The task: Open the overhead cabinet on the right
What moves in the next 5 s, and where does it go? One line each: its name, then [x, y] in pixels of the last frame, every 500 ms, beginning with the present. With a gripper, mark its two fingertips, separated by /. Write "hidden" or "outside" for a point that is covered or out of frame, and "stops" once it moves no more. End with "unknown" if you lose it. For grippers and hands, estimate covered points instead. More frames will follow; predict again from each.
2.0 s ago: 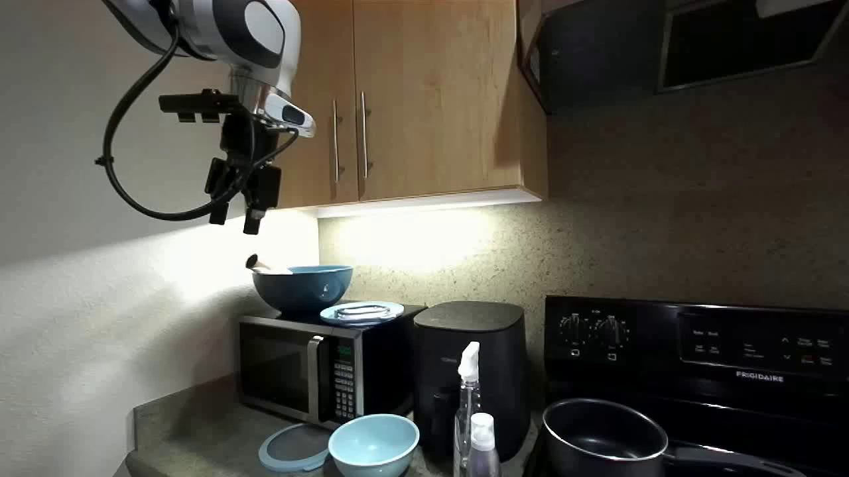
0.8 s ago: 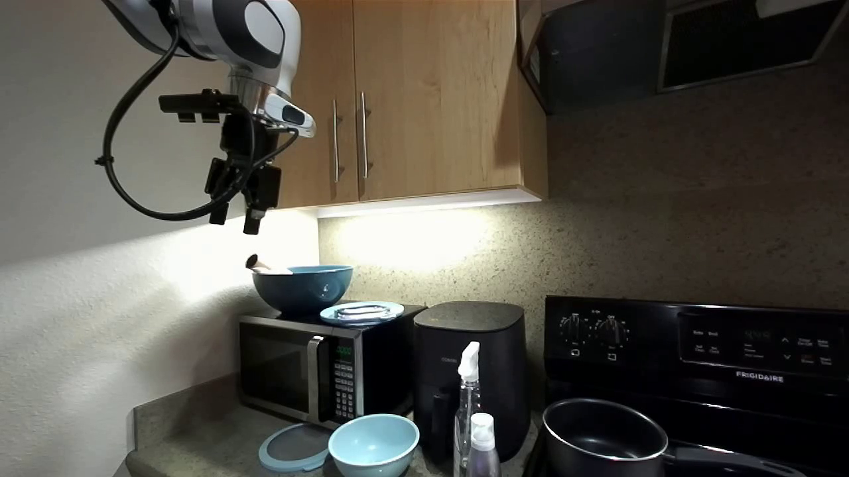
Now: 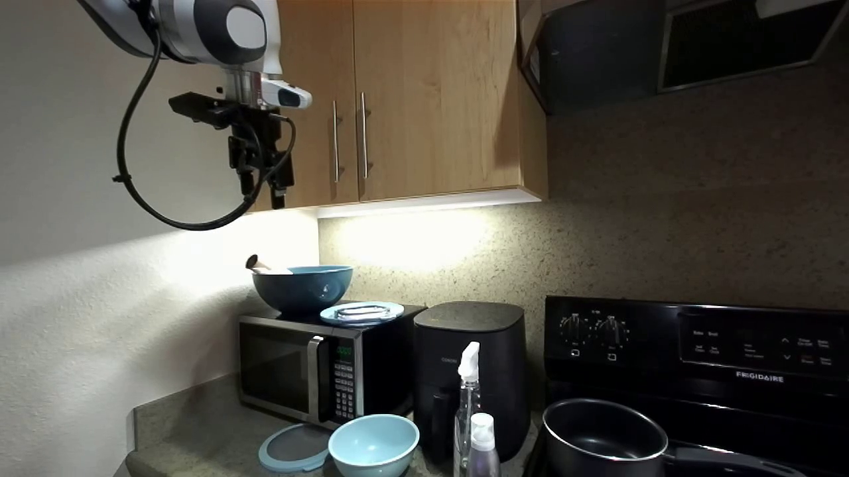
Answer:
black robot gripper: [249, 203]/[277, 208] [279, 191]/[304, 197] [307, 180]/[328, 185] [323, 168]/[344, 172] [338, 156]/[359, 159] [344, 151]/[365, 154] [339, 154]/[359, 156] [335, 156]/[355, 159] [340, 152]/[361, 153] [352, 141]/[374, 141] [352, 131]/[376, 129]

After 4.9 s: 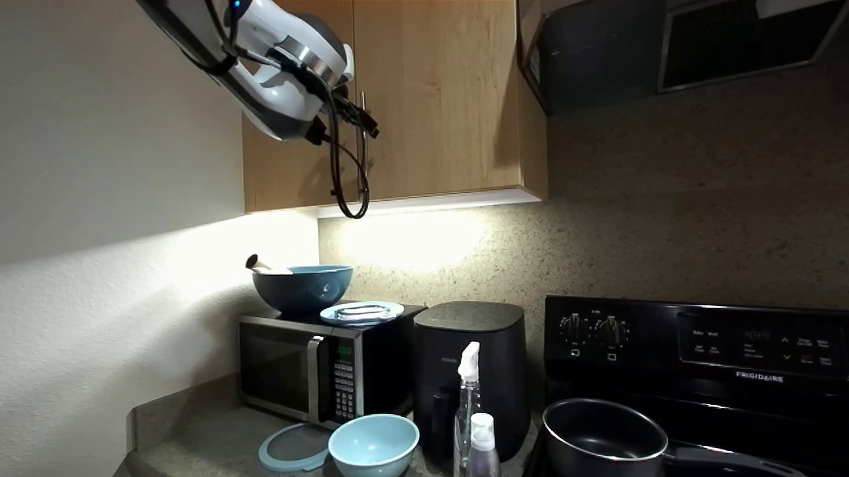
wooden cabinet door: [435, 94] [435, 94] [435, 94] [435, 94] [433, 93] [427, 92] [419, 91] [414, 89] stops
black robot gripper: [352, 135]/[375, 134] [354, 121]/[378, 118] [354, 122]/[375, 121] [358, 122]/[371, 122] [358, 119]/[365, 119] [348, 113]/[357, 113] [338, 105]/[348, 105] [331, 95]/[342, 95] [328, 88]/[340, 88] stops

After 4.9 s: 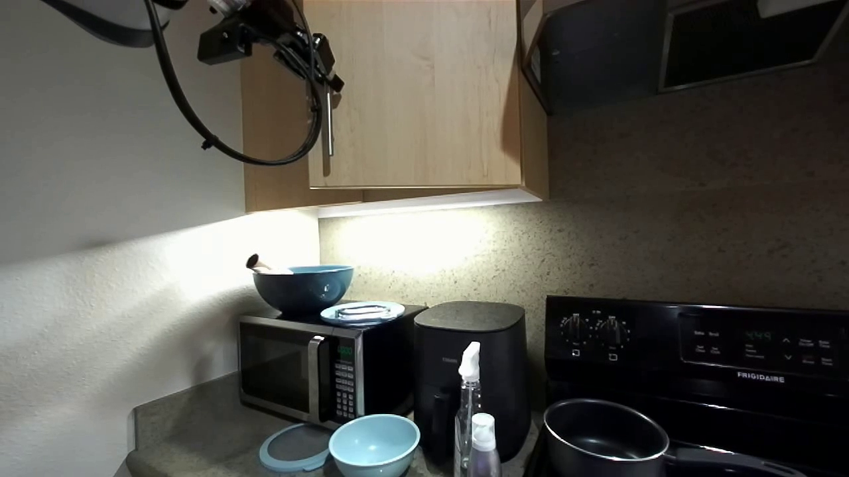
wooden cabinet door: [411, 89] [411, 89] [410, 87] [410, 87] [410, 86] [410, 86] [414, 84] [417, 82] [421, 80] [428, 79] [439, 78]
black robot gripper: [329, 87]/[341, 87] [329, 86]/[341, 86] [328, 80]/[340, 80] [329, 66]/[342, 65] [330, 56]/[344, 54] [331, 55]/[343, 53] [342, 41]/[354, 38] [352, 28]/[365, 25] [360, 20]/[373, 17] [371, 12]/[385, 9] outside

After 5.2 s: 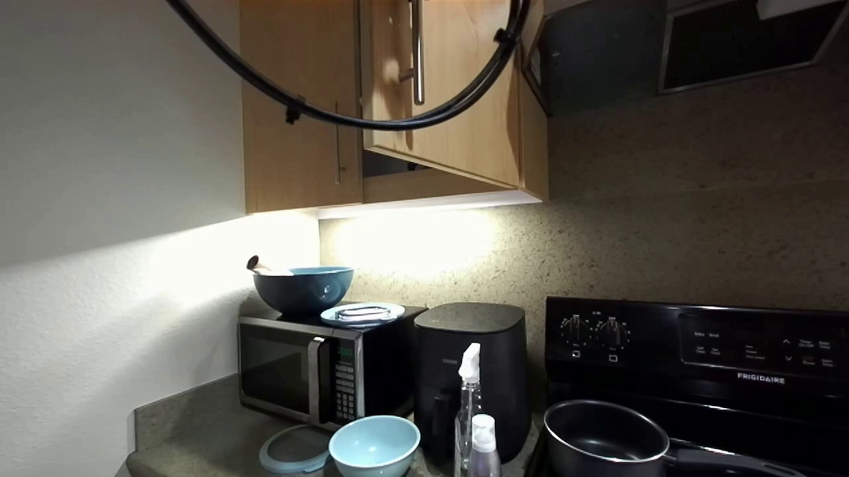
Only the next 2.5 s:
wooden cabinet door: [443, 77] [466, 74] [491, 73] [480, 73] stops

